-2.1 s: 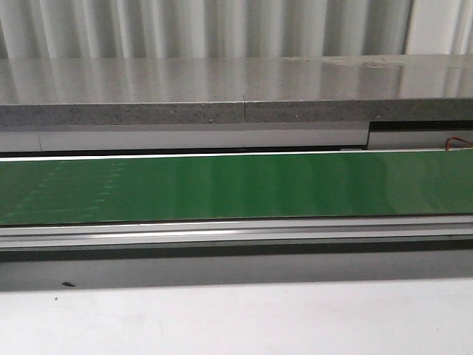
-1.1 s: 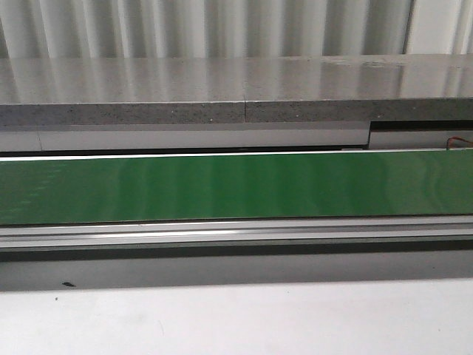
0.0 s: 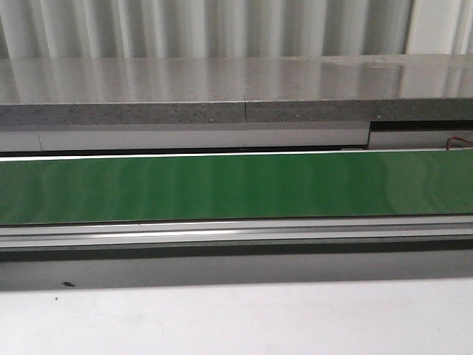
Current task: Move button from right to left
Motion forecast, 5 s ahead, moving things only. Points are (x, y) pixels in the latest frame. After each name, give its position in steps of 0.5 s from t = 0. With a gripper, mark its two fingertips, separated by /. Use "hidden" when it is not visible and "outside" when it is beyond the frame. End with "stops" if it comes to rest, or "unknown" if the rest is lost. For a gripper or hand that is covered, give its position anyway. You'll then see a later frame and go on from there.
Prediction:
yellow push button with blue base: hidden hidden hidden hidden hidden hidden hidden hidden hidden (469, 156) (448, 163)

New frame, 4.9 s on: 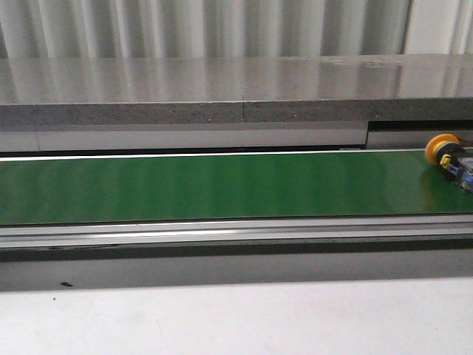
yellow push button with blue base: (454, 163) (422, 164) (391, 166) (358, 167) (322, 168) (288, 168) (253, 169) (220, 170) (185, 171) (150, 172) (115, 173)
robot's left gripper: outside outside outside outside outside outside outside outside/(10, 101) (115, 176)/(174, 148) (99, 188)/(164, 177) (87, 206)/(150, 203)

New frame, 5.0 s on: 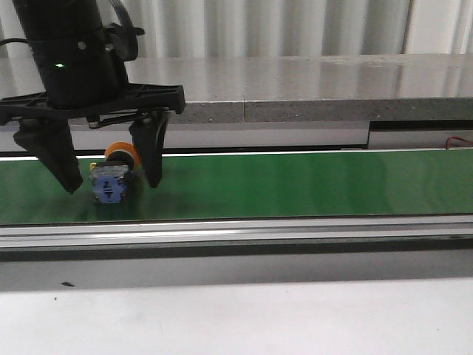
yellow push button with blue base: (115, 173) (105, 172) (30, 115) hidden hidden hidden hidden hidden hidden hidden hidden
robot's left gripper: (87, 206)/(150, 203) (92, 208)/(125, 207) (7, 143)/(41, 145) outside outside outside outside outside outside outside outside

